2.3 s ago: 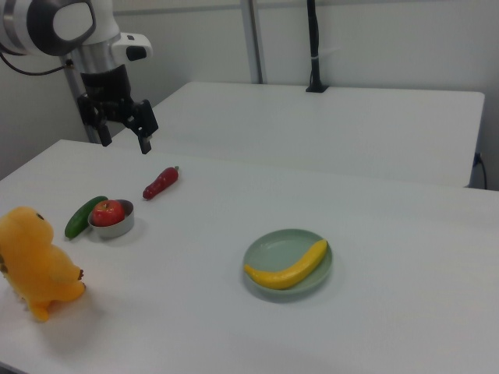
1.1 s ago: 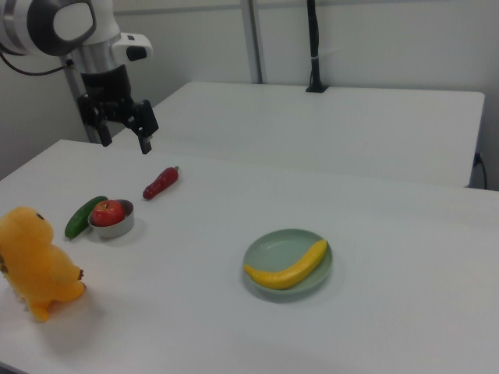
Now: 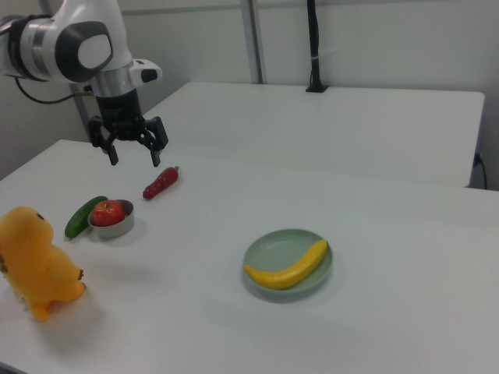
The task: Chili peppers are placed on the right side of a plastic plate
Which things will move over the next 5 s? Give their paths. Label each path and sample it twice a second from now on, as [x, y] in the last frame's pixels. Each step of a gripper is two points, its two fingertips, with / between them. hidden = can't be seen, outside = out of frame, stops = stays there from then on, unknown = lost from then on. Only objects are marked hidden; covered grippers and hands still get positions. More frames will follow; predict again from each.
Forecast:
red chili pepper: [161, 182] [161, 182] [161, 182] [161, 182] [161, 182] [161, 182] [161, 182] [160, 178] [159, 173] [178, 149] [197, 123]
gripper: [158, 163]/[120, 162] [164, 146]/[132, 142] [168, 144]/[140, 139] [172, 154]/[145, 147] [170, 164]/[145, 157] [174, 174]/[149, 167] [171, 183]/[147, 177] [166, 186]/[156, 184] [167, 179]/[158, 178] [178, 149]/[169, 147] [202, 125]/[194, 122]

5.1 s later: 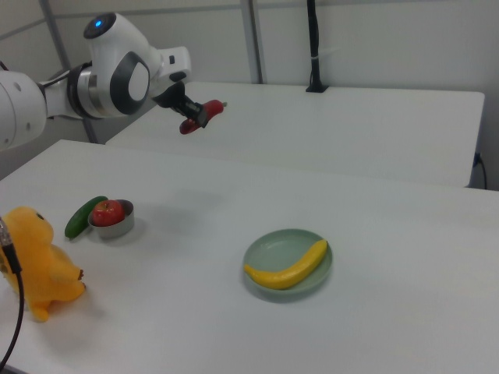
red chili pepper: [202, 117] [246, 140] [291, 169] [331, 223] [346, 255] [357, 279] [357, 284] stops
gripper: [208, 124]/[199, 120] [244, 135]/[234, 131] [302, 183]/[290, 179] [341, 238]/[327, 231] [359, 276]/[344, 269] [363, 294]/[349, 287] [367, 299]/[341, 286] [377, 291]/[338, 272] [372, 248]/[332, 228] [321, 231]/[286, 201] [222, 194]/[199, 163]

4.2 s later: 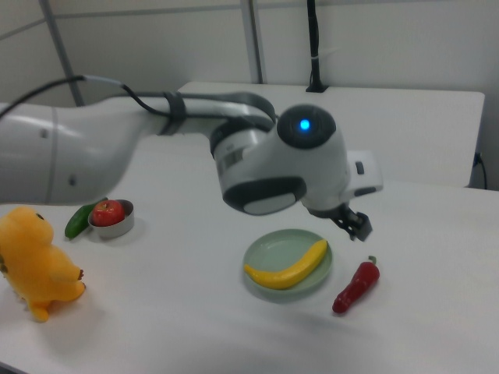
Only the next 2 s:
gripper: [356, 236]/[317, 212] [289, 219]/[257, 187] [194, 171]/[172, 143] [135, 139]/[108, 119] [122, 135]/[93, 122]

